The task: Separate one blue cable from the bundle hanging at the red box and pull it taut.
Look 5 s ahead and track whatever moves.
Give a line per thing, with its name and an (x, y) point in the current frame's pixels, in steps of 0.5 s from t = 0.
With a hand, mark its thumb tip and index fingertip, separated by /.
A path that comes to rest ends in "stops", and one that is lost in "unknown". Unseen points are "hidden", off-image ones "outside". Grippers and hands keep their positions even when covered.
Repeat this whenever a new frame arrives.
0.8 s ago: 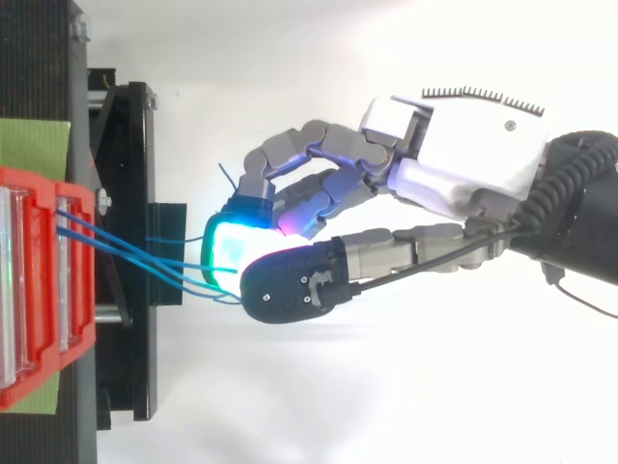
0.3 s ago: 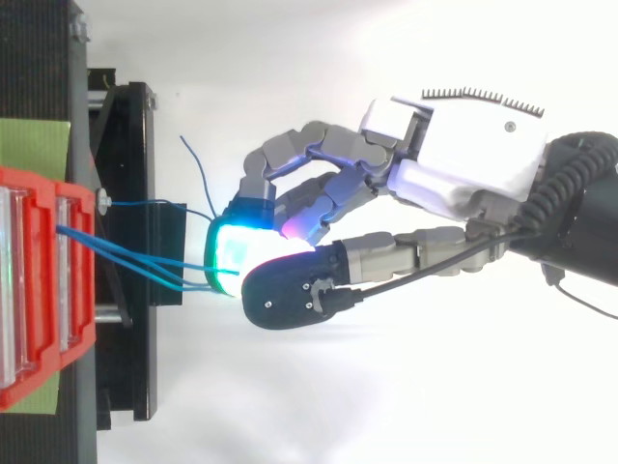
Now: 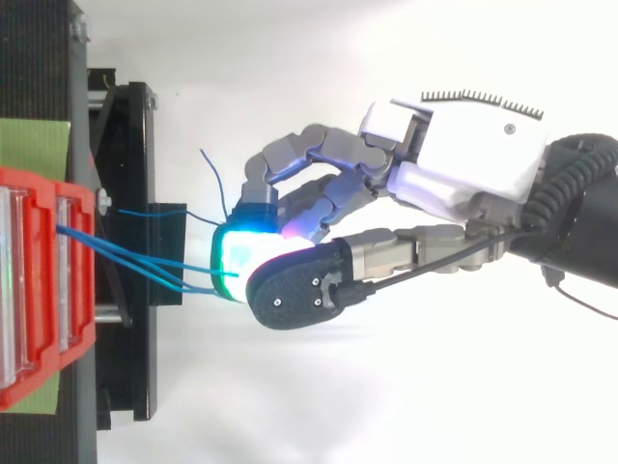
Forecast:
robot hand: (249, 296)/(238, 297) (252, 321)/(241, 297) (250, 317)/(242, 297) (248, 314)/(243, 298) (246, 313)/(243, 300) (248, 311)/(245, 298) (251, 305)/(247, 294) (253, 304)/(250, 294) (253, 306)/(253, 297) (252, 307)/(256, 301) (251, 308)/(256, 303)

